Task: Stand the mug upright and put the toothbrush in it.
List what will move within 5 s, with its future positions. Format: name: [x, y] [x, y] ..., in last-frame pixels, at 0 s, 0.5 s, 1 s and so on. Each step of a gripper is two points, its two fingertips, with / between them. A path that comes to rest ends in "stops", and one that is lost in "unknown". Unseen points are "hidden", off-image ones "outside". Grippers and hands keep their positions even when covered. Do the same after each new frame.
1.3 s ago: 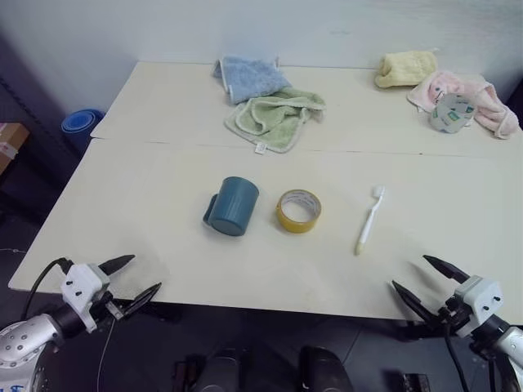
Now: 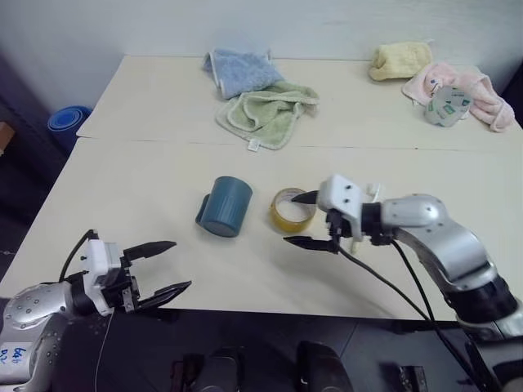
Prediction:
teal mug: [225, 207] [225, 205] [222, 205] [221, 206] [233, 203] [225, 204] [231, 203] [268, 193] [304, 183] [301, 215] [296, 223]
yellow tape roll: [293, 210] [302, 205] [439, 207] [466, 217] [477, 227] [467, 220] [477, 226] [476, 225] [474, 225] [471, 223] [470, 222]
left gripper: [177, 243]/[192, 282] [196, 241]/[210, 280] [204, 228]/[220, 267] [167, 227]/[188, 259] [87, 245]/[118, 253] [204, 207]/[203, 212] [214, 201]/[212, 207] [248, 180]/[248, 185] [282, 159]/[285, 163] [259, 186]/[273, 205] [205, 220]/[220, 252]
right gripper: [290, 199]/[283, 238] [298, 212]/[288, 230] [426, 210]/[414, 221] [455, 197]/[436, 225] [369, 220]/[355, 265] [368, 229]/[351, 272] [373, 225]/[350, 266] [387, 230]/[360, 268] [400, 235]/[369, 270] [407, 230]/[375, 265] [436, 244]/[403, 272]

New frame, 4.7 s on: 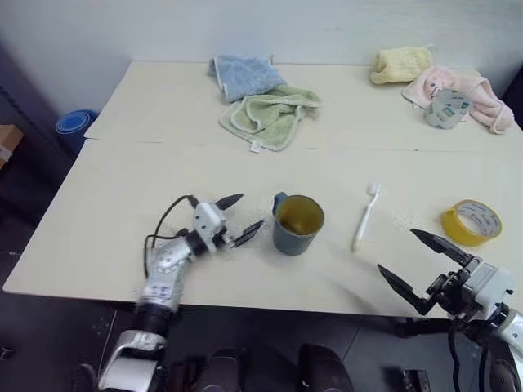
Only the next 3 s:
white toothbrush: [365, 217] [364, 217] [372, 220] [373, 220] [344, 211] [315, 202] [297, 201]
left gripper: [244, 194]/[265, 220] [180, 238]/[190, 273] [207, 227]/[219, 267] [215, 229]/[227, 270] [205, 228]/[219, 267] [196, 226]/[211, 263] [185, 228]/[200, 264]
right gripper: [410, 229]/[377, 264] [454, 255]/[420, 277] [380, 209]/[356, 217] [371, 210]/[367, 216] [366, 195]/[356, 212] [361, 180]/[344, 209] [370, 182]/[350, 221]

